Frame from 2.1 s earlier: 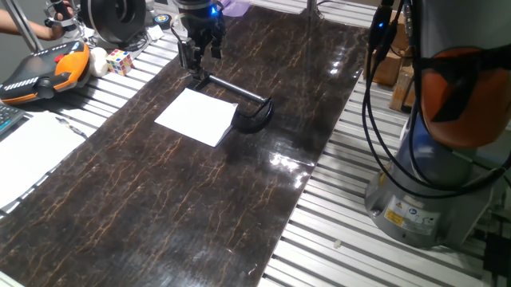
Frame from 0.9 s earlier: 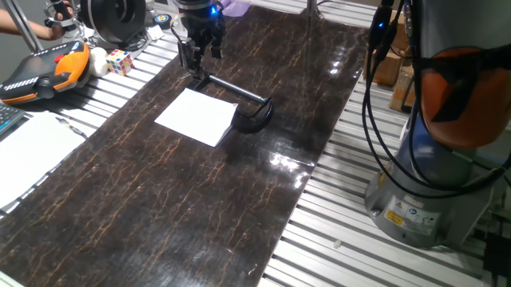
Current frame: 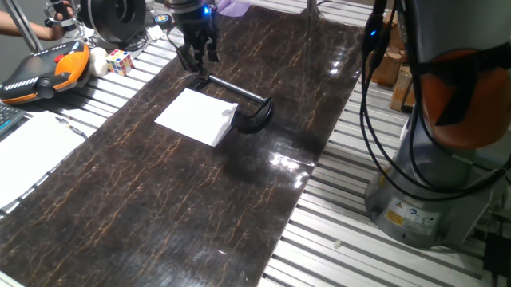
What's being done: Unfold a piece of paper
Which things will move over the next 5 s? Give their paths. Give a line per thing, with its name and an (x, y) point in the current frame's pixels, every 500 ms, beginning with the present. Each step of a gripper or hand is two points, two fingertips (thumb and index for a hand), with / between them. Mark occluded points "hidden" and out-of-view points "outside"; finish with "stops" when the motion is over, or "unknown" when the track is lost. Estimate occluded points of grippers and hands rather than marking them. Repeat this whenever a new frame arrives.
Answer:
human hand: (61, 15)/(69, 8) (61, 15)/(69, 8) (61, 15)/(69, 8) (60, 14)/(69, 7) (46, 6)/(58, 2) outside outside (37, 6)/(46, 2) (43, 11)/(53, 6) stops
gripper: (202, 78)/(214, 60) (208, 74)/(212, 68) (210, 71)/(210, 71) (210, 71)/(210, 71) (209, 72)/(209, 72) (210, 71)/(210, 71) (209, 77)/(214, 73) (217, 85)/(229, 78) (223, 97)/(235, 90) (227, 108)/(239, 101) (227, 109)/(238, 103)

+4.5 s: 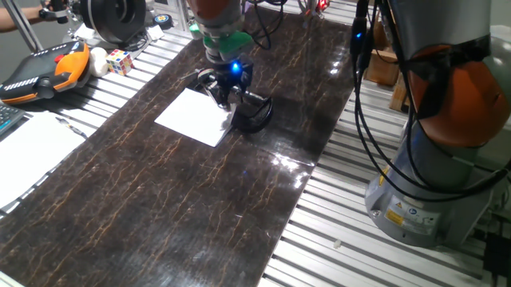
human hand: (45, 12)/(54, 8) (45, 12)/(54, 8) (45, 12)/(54, 8) (45, 12)/(54, 8) (37, 9)/(47, 5) (30, 7)/(41, 3) (25, 8)/(36, 4) (23, 11)/(33, 6) stops
gripper: (227, 108)/(239, 101) (227, 109)/(238, 103) (229, 110)/(236, 105) (230, 107)/(231, 107) (223, 102)/(223, 102) (208, 99)/(208, 99) (198, 106)/(198, 106) (193, 120)/(193, 120) (191, 125)/(191, 125) stops

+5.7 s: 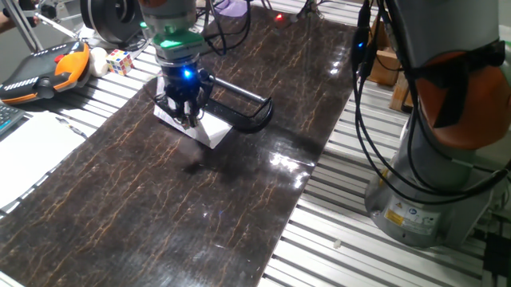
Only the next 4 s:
white sheet of paper: (188, 116) (187, 116) (186, 116) (186, 116) (186, 116) (186, 117) (184, 120) (175, 141) (176, 142)
gripper: (188, 125)/(190, 124) (183, 126)/(194, 123) (183, 126)/(194, 123) (183, 126)/(194, 124) (184, 128)/(194, 126) (184, 126)/(195, 124) (185, 123)/(196, 121) (187, 117)/(198, 114) (191, 108)/(195, 106)

